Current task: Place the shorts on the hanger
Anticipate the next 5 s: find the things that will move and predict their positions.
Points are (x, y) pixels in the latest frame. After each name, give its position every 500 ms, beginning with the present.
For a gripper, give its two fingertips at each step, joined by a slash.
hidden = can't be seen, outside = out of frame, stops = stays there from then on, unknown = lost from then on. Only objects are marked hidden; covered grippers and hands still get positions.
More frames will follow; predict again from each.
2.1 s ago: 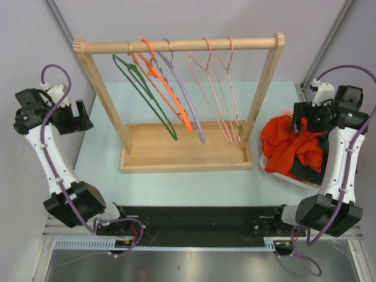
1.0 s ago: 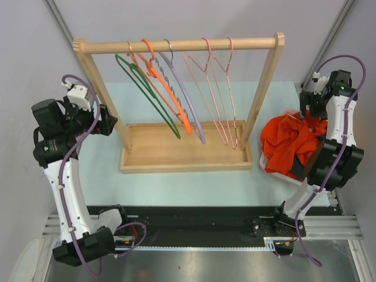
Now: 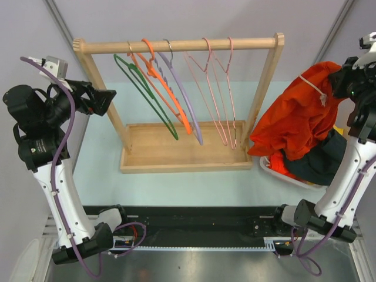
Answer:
orange drawstring shorts: (295, 113) (273, 142) (260, 165) (255, 171) (248, 178) (244, 182) (235, 198) (231, 207) (231, 208) (221, 202) (212, 197)
pink wire hanger: (226, 95) (227, 94) (226, 95) (226, 94) (225, 94) (224, 93) (223, 93) (224, 93) (224, 87) (226, 91) (225, 93)
robot's left gripper: (93, 83)/(115, 90) (94, 84)/(117, 93) (106, 116)/(127, 128) (122, 131)/(139, 149) (129, 146)/(142, 167) (143, 163)/(148, 187) (174, 180)/(169, 201) (227, 170)/(221, 189) (240, 188)/(233, 202) (203, 181)/(203, 181) (165, 201)/(165, 201)
robot's right gripper: (332, 75)/(332, 75) (303, 117)/(303, 117) (275, 153)/(275, 153) (249, 162)/(249, 162) (230, 184)/(230, 184) (235, 219)/(235, 219) (236, 234)/(236, 234) (240, 241)/(240, 241) (240, 239)/(240, 239) (238, 229)/(238, 229) (238, 199)/(238, 199)

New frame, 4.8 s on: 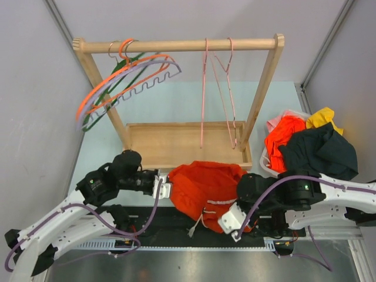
orange drawstring shorts: (210, 195) (214, 200) (212, 200) (211, 200) (207, 181) (203, 188) (202, 190) stops
pink wire hanger: (226, 94) (224, 91) (221, 90) (221, 89) (221, 90) (219, 89) (220, 89) (220, 89) (221, 89) (221, 88) (225, 89)
robot's left gripper: (173, 184)/(173, 184) (172, 194)/(166, 211) (199, 189)/(192, 208) (194, 204)/(194, 204) (164, 162)/(164, 162) (155, 167)/(156, 170) (155, 179)/(155, 199) (150, 166)/(155, 190) (148, 163)/(156, 187) (144, 160)/(155, 182) (144, 160)/(155, 182)
robot's right gripper: (237, 206)/(237, 206) (239, 199)/(239, 199) (238, 206)/(238, 206) (239, 202)/(239, 202) (242, 154)/(242, 154) (229, 168)/(229, 168) (237, 190)/(232, 173) (232, 162)/(240, 142) (233, 91)/(247, 87) (214, 87)/(226, 87) (215, 82)/(220, 83)

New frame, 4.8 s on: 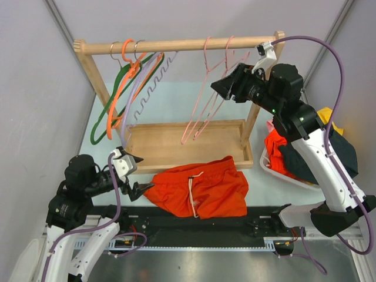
pink wire hanger: (222, 88) (229, 90) (234, 94) (232, 114) (232, 144) (228, 175) (219, 192) (216, 192) (215, 188) (216, 184) (222, 183)
robot's left gripper: (144, 160)/(155, 182) (143, 160)/(154, 183) (142, 159)/(153, 183) (146, 160)/(153, 185) (151, 167)/(155, 192) (156, 163)/(160, 188) (172, 173)/(170, 197) (191, 185)/(189, 195) (190, 186)/(190, 186) (190, 184)/(190, 184) (180, 174)/(179, 194)
robot's right gripper: (213, 84)/(223, 84) (216, 80)/(216, 81) (231, 81)/(231, 81) (230, 111)/(230, 111) (233, 151)/(233, 151) (229, 178)/(229, 178) (220, 196)/(220, 196) (215, 194)/(215, 194) (215, 193)/(212, 172) (205, 187)/(203, 177) (211, 175)/(211, 175)

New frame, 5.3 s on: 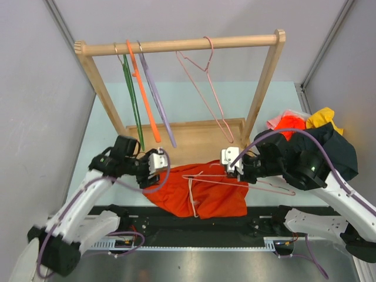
pink wire hanger: (236, 180) (241, 178) (246, 176) (245, 177) (242, 180) (240, 179) (238, 179) (236, 181) (238, 180) (236, 178) (228, 179)
robot's left gripper: (158, 168)/(160, 184) (157, 180)/(158, 190) (170, 184)/(170, 184) (167, 211)/(160, 219) (159, 191)/(157, 202) (162, 184)/(159, 200) (169, 200)/(169, 200) (169, 192)/(163, 206) (164, 189)/(160, 204) (166, 199)/(166, 199) (166, 201)/(166, 201)
robot's right gripper: (227, 175)/(227, 174) (234, 170)/(234, 170) (238, 167)/(238, 167) (238, 173)/(238, 173) (232, 175)/(232, 175) (229, 174)/(229, 174) (228, 174)/(228, 174) (224, 177)/(224, 177) (227, 176)/(227, 176) (225, 175)/(225, 175) (218, 173)/(218, 173)

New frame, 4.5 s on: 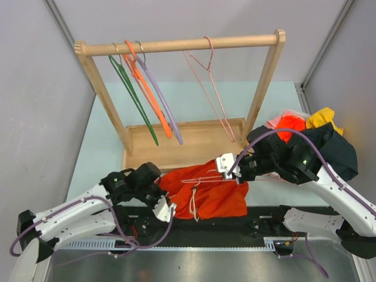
pink wire hanger: (236, 178) (227, 180) (218, 181) (209, 182) (205, 181) (201, 180) (199, 180) (198, 180) (200, 183) (200, 186) (198, 189)
robot's left gripper: (166, 199)/(166, 199) (166, 201)/(166, 201) (168, 200)/(168, 200) (172, 195)/(167, 200) (154, 189)/(147, 205) (149, 183)/(148, 199) (154, 188)/(152, 202) (158, 189)/(158, 198) (159, 184)/(158, 200) (162, 192)/(162, 192) (158, 192)/(158, 192)
robot's right gripper: (225, 175)/(225, 175) (218, 173)/(218, 173) (209, 181)/(209, 181) (193, 182)/(193, 182) (189, 181)/(189, 180) (188, 177)/(188, 177) (185, 176)/(185, 176) (182, 176)/(182, 176) (185, 176)/(185, 176) (189, 180)/(188, 172) (217, 173)/(220, 153)

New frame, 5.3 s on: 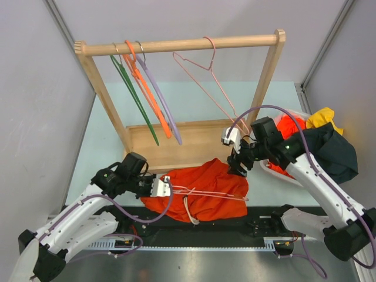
pink wire hanger: (198, 192) (196, 192) (196, 189) (197, 183) (199, 177) (196, 177) (193, 174) (194, 174) (196, 173) (201, 175) (206, 175)
robot's left gripper: (158, 192)/(158, 192) (156, 191)/(156, 191) (155, 191)/(155, 191) (156, 185)/(156, 185) (158, 184)/(158, 184) (156, 183)/(156, 183) (155, 183)/(155, 183) (158, 181)/(158, 181) (161, 179)/(161, 179) (166, 181)/(166, 181) (167, 182)/(167, 182)
robot's right gripper: (227, 172)/(231, 158) (218, 173)/(222, 159) (222, 167)/(222, 167) (240, 174)/(240, 174) (250, 180)/(250, 180) (252, 181)/(252, 181) (251, 181)/(251, 181) (247, 176)/(247, 176) (239, 180)/(240, 169) (226, 182)/(227, 164) (210, 180)/(210, 179)

